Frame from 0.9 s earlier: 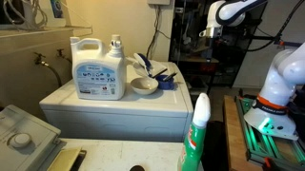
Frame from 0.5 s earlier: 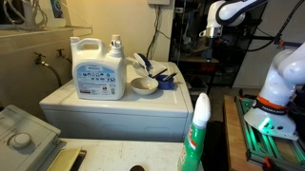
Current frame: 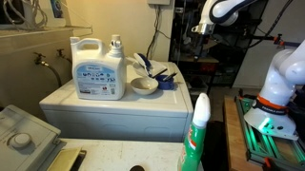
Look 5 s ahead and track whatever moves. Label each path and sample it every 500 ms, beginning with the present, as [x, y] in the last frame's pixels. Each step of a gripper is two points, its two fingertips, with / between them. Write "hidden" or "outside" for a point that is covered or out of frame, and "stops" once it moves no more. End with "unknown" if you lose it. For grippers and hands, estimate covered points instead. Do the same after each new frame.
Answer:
black and silver pen: [168, 78] [168, 78] [168, 78] [168, 78] [168, 78] [167, 78] [164, 76] [162, 69] [159, 69] [154, 74] [149, 81]
blue cup: [165, 83] [165, 83] [165, 83] [165, 83] [165, 83] [165, 83] [162, 80] [159, 78] stops
gripper: [196, 60]/[195, 63] [180, 60]/[180, 63] [176, 64]/[180, 67] [171, 69]/[175, 72] [169, 71]/[173, 73] [169, 72]/[172, 74] [171, 73]/[172, 74] [170, 66]/[171, 66] [168, 64]/[169, 65] [163, 68]/[164, 69] [158, 75]/[160, 75]

